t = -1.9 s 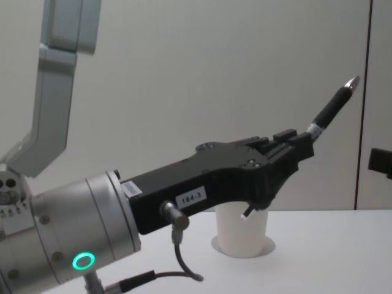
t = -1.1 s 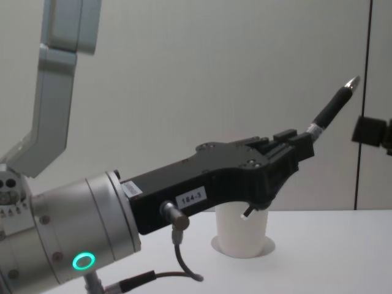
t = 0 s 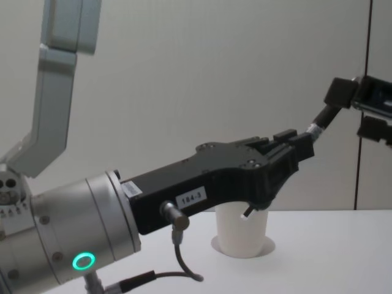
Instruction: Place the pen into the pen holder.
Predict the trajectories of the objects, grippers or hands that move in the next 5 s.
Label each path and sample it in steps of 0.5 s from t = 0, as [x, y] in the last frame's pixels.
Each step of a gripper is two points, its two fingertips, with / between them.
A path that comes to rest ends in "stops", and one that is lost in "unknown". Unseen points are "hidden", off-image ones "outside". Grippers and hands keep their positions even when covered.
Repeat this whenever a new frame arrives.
black pen with silver tip: [301, 147] [301, 147] [301, 147] [301, 147] [301, 147] [302, 146] [303, 145] [304, 144] [304, 144] [304, 144] [314, 144]
left gripper: [295, 139]/[309, 145] [295, 139]/[309, 145] [295, 139]/[309, 145] [295, 139]/[309, 145] [295, 139]/[309, 145] [295, 139]/[309, 145] [296, 140]/[310, 146] [296, 140]/[310, 146] [291, 138]/[319, 146] [280, 136]/[335, 149] [275, 136]/[341, 151]
right gripper: [329, 91]/[361, 127] [309, 93]/[342, 128] [304, 90]/[335, 126] [299, 87]/[327, 125] [295, 85]/[322, 123] [298, 90]/[318, 119] [304, 97]/[314, 113] [307, 99]/[313, 110] [307, 99]/[313, 110] [307, 99]/[313, 110] [316, 100]/[323, 111]

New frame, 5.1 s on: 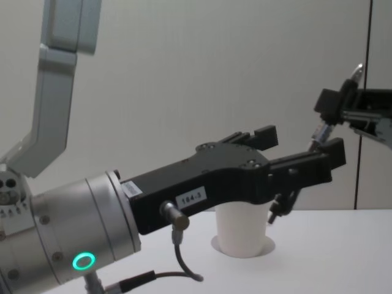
black pen with silver tip: [315, 145] [349, 141] [361, 127] [340, 98] [322, 72] [299, 89] [275, 110] [256, 138] [248, 176] [251, 185] [253, 194]
right gripper: [318, 100]/[325, 111] [351, 102]/[358, 112] [360, 93]/[368, 101] [337, 66]/[346, 71] [317, 41]/[327, 46] [291, 63]/[301, 67] [267, 85]/[276, 88] [246, 102]/[258, 103] [233, 111]/[254, 109] [236, 106]/[268, 104] [239, 100]/[281, 99]

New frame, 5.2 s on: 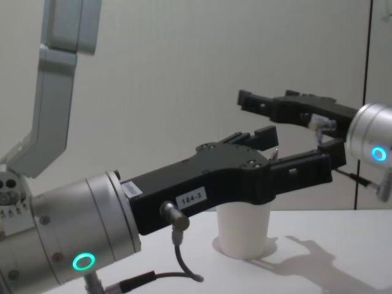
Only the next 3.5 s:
left gripper: [275, 136]/[342, 151] [267, 138]/[333, 153] [239, 142]/[300, 158] [206, 143]/[264, 159] [172, 138]/[229, 157] [153, 135]/[210, 155] [146, 133]/[203, 153] [140, 131]/[197, 151]
right gripper: [240, 98]/[288, 97] [264, 97]/[313, 97] [290, 122]/[341, 119] [320, 148]/[375, 142] [335, 161]/[390, 152] stops

